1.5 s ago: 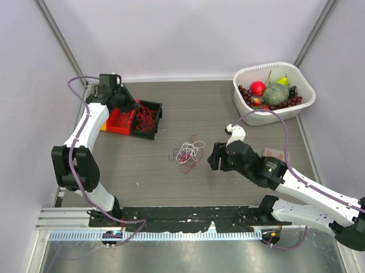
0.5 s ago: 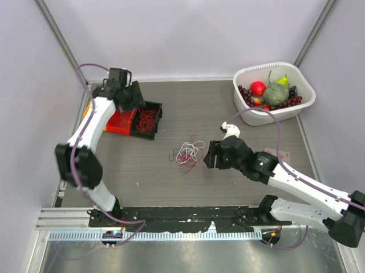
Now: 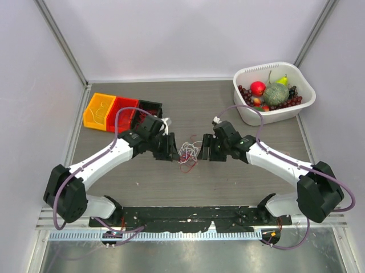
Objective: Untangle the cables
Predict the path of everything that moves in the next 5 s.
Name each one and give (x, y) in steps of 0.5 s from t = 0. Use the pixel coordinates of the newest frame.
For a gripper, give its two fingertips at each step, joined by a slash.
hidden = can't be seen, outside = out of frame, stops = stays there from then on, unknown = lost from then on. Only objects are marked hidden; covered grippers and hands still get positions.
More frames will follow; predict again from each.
white cable: (189, 151) (189, 151) (189, 151) (189, 152) (188, 152) (188, 137) (192, 107) (180, 97) (136, 104) (104, 103) (101, 100)
white cable: (188, 153) (188, 153) (188, 153) (188, 153) (188, 153) (188, 151) (193, 148) (205, 147) (206, 148) stops
red cable: (189, 158) (189, 158) (189, 158) (189, 158) (189, 158) (185, 157) (184, 151) (195, 150) (197, 150) stops
purple cable: (179, 156) (179, 156) (179, 156) (179, 156) (179, 156) (179, 156) (185, 150) (198, 139) stops
robot's left gripper: (173, 158)/(179, 158) (181, 148)/(185, 148) (178, 148)/(182, 149) (183, 144)/(185, 145) (183, 149)/(183, 149) (190, 137)/(190, 137) (176, 77)/(176, 78) (170, 69)/(170, 69) (126, 82)/(126, 82) (96, 78)/(96, 78) (85, 79)/(85, 79)
robot's right gripper: (199, 158)/(209, 159) (197, 158)/(206, 160) (197, 159)/(207, 162) (195, 157)/(204, 160) (191, 154)/(201, 157) (184, 149)/(194, 153) (188, 155)/(197, 159) (200, 155)/(211, 157) (206, 152)/(216, 153) (213, 153)/(223, 153) (218, 154)/(228, 154)

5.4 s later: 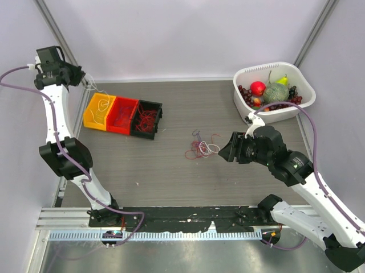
white cable: (98, 94) (101, 97) (103, 108) stops
white cable: (209, 149) (209, 149) (209, 149) (209, 149) (209, 149) (208, 163) (206, 172) (206, 174) (199, 172) (196, 165) (189, 168)
red cable: (199, 150) (199, 150) (199, 150) (199, 150) (199, 150) (198, 155) (198, 159) (197, 160) (193, 161) (194, 154) (184, 153)
purple cable: (197, 139) (197, 139) (197, 139) (197, 139) (197, 139) (199, 145) (201, 150) (201, 151) (197, 155) (192, 151) (182, 149)
robot's left gripper: (83, 73)/(83, 73) (87, 84)/(87, 84) (95, 102)/(95, 102) (94, 113)/(101, 98) (158, 164)/(170, 160) (168, 175)/(180, 173) (176, 170)/(187, 169) (181, 160)/(186, 160) (177, 166)/(177, 166) (175, 147)/(176, 147) (172, 149)/(180, 147)
robot's right gripper: (220, 152)/(231, 152) (218, 151)/(229, 151) (219, 150)/(230, 151) (211, 150)/(221, 151) (203, 146)/(214, 147) (198, 162)/(199, 162) (196, 167)/(196, 167) (199, 169)/(202, 170) (195, 159)/(203, 161) (195, 152)/(196, 152) (183, 149)/(183, 149)

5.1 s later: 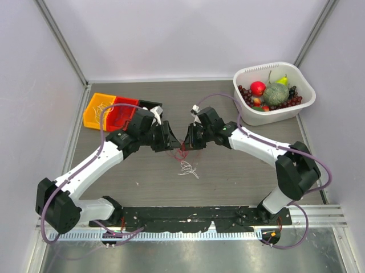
white cable: (188, 169) (187, 169) (186, 168) (184, 167) (183, 163) (186, 158) stops
red cable: (182, 153) (181, 154) (180, 144) (179, 133) (178, 108) (182, 103) (182, 109) (181, 114) (180, 118) (185, 115) (187, 115)
purple cable: (181, 149) (180, 150) (176, 150) (172, 150) (169, 153) stops
robot's left gripper: (174, 148)/(181, 146) (180, 150)/(184, 148) (182, 146)/(182, 146) (170, 135)/(171, 135) (172, 91)/(172, 91) (181, 76)/(181, 76) (180, 85)/(181, 85) (176, 88)/(176, 88) (178, 92)/(178, 91) (181, 91)/(181, 91) (182, 93)/(182, 93)
robot's right gripper: (182, 149)/(182, 149) (180, 149)/(180, 149) (179, 150)/(180, 150) (187, 146)/(193, 147) (193, 147)/(201, 146) (188, 124)/(197, 120) (195, 98)/(203, 92) (202, 104)/(213, 98) (188, 97)/(191, 105) (192, 92)/(190, 102) (194, 84)/(190, 94)

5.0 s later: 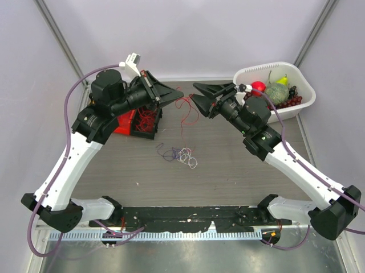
red cable: (187, 115) (184, 115) (156, 122) (169, 134) (172, 141) (173, 144) (168, 145) (169, 125) (165, 114) (169, 113) (170, 121)
robot's left gripper: (182, 93)/(182, 93) (179, 102)/(179, 102) (145, 125)/(145, 125) (155, 121)/(155, 121) (170, 120)/(170, 120) (172, 119)/(172, 119) (173, 115)/(173, 115) (163, 98)/(163, 98) (160, 85)/(160, 85) (163, 88)/(163, 88) (163, 88)/(163, 88)
robot's right gripper: (194, 84)/(190, 94) (194, 79)/(188, 87) (240, 56)/(230, 62) (188, 86)/(188, 93) (181, 115)/(186, 114) (172, 132)/(175, 130) (167, 141)/(172, 140) (181, 153)/(190, 153) (188, 136)/(200, 137) (181, 116)/(192, 118) (173, 119)/(185, 121)

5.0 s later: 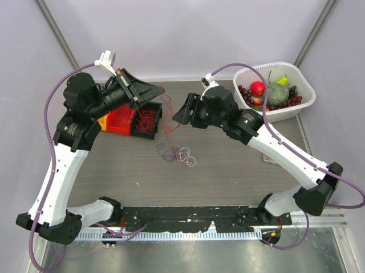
red cable: (170, 121) (169, 118) (168, 116) (165, 116) (154, 113) (143, 111) (142, 111) (142, 110) (142, 110) (144, 117) (145, 123)
robot's left gripper: (163, 88)/(163, 88) (163, 87)/(163, 87) (164, 87)/(164, 87) (163, 87)/(163, 87) (144, 64)/(144, 64) (135, 70)/(135, 70) (126, 79)/(127, 79) (132, 75)/(133, 75) (135, 76)/(135, 75) (143, 103)/(143, 102) (149, 119)/(150, 119)
robot's right gripper: (174, 118)/(185, 120) (173, 121)/(184, 123) (172, 118)/(183, 120) (165, 123)/(176, 124) (192, 167)/(204, 165) (190, 148)/(202, 146) (201, 147)/(213, 145) (204, 147)/(217, 145) (206, 146)/(218, 145) (206, 144)/(218, 144) (208, 142)/(220, 142)

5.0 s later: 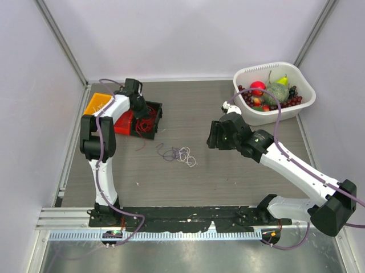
white cable: (186, 156) (186, 156) (186, 156) (186, 156) (186, 156) (186, 156) (186, 156) (186, 157) (188, 152) (190, 137) (191, 131)
robot's left gripper: (149, 118)/(150, 118) (140, 110)/(151, 106) (136, 128)/(149, 123) (145, 129)/(145, 129) (150, 112)/(150, 112) (143, 122)/(153, 121) (147, 142)/(161, 141) (146, 162)/(160, 159) (152, 159)/(164, 156) (179, 120)/(186, 124) (182, 125)/(188, 129)
robot's right gripper: (208, 142)/(220, 142) (204, 146)/(216, 146) (202, 148)/(212, 148) (205, 150)/(216, 150) (207, 151)/(217, 151) (207, 152)/(217, 152) (188, 155)/(198, 156) (176, 154)/(182, 155) (180, 150)/(180, 150) (183, 124)/(183, 124) (184, 119)/(184, 119)

